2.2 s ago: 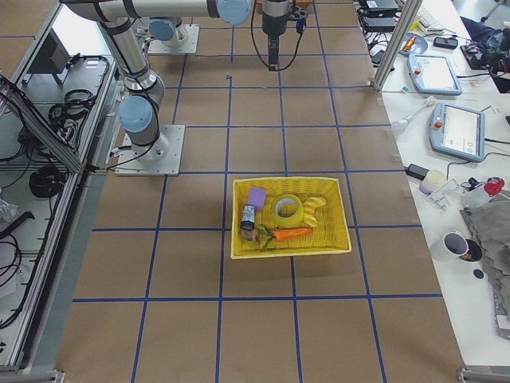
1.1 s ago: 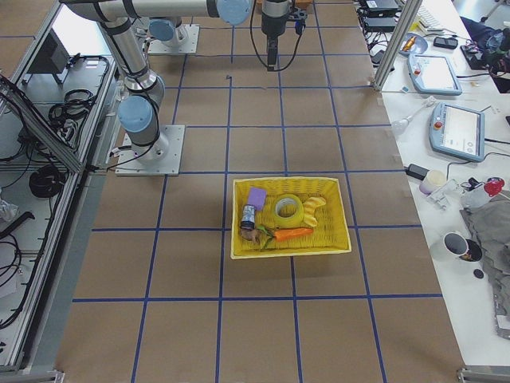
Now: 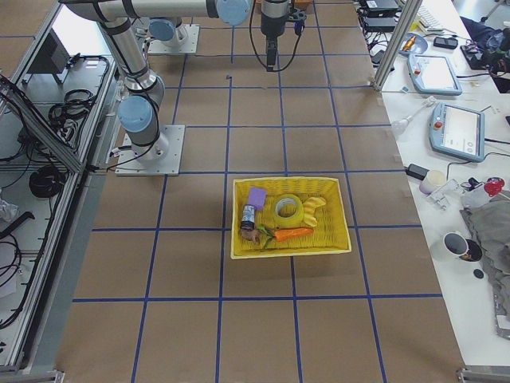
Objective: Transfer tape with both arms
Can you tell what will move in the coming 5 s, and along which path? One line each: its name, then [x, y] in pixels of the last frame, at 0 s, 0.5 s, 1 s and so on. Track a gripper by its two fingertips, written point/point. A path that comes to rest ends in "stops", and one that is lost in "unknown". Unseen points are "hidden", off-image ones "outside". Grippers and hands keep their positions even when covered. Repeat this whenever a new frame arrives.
yellow tape roll: [288, 211] [288, 211] [288, 211] [288, 211] [288, 211] [288, 211] [288, 211] [288, 211] [288, 211] [290, 206] [294, 200]
robot's right gripper: [270, 54]/[270, 71] [269, 52]/[269, 68] [267, 50]/[268, 66] [269, 55]/[269, 70] [284, 83]/[281, 99] [294, 133]/[286, 150] [292, 181]/[281, 198] [292, 190]/[281, 206] [299, 191]/[289, 208] [298, 198]/[290, 211] [299, 197]/[297, 202]

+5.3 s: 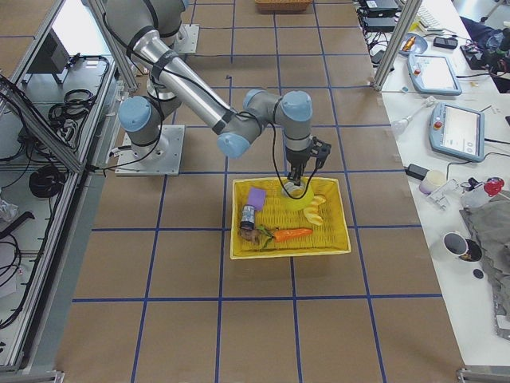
yellow tape roll: [296, 195] [286, 148] [277, 101] [270, 78] [265, 81] [261, 84] stops
robot's left gripper: outside outside outside outside outside outside outside outside outside [272, 26]/[271, 37] [261, 59]/[257, 69]
robot's right gripper: [300, 179]/[298, 183] [302, 115]/[299, 119] [289, 76]/[285, 79] [277, 69]/[274, 71] [272, 73]/[268, 74] [267, 79]/[264, 80] [271, 73]/[260, 76] [288, 66]/[275, 72] [295, 72]/[283, 85] [289, 57]/[283, 71] [283, 51]/[279, 66]

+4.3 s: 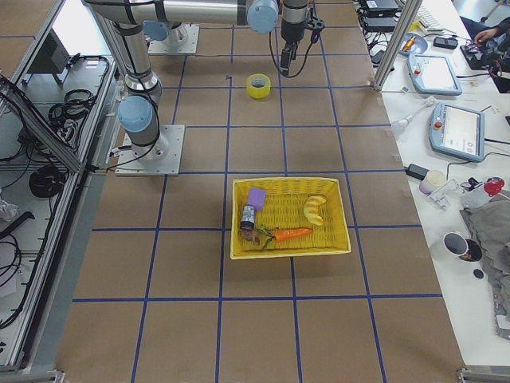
yellow tape roll: [258, 86] [258, 86] [258, 86] [259, 86] [260, 85] [274, 66] [290, 36] hidden hidden hidden hidden
robot's left gripper: [276, 10]/[276, 21] [265, 50]/[262, 61] [259, 67]/[255, 77] [261, 73]/[259, 83] [261, 79]/[260, 83] [270, 69]/[270, 72] [290, 32]/[290, 34] outside/[295, 0] outside outside outside
robot's right gripper: [293, 61]/[286, 75] [285, 53]/[280, 67] [278, 50]/[278, 65] [273, 49]/[274, 64] [271, 49]/[274, 64] [272, 50]/[275, 65] [275, 49]/[278, 64] stops

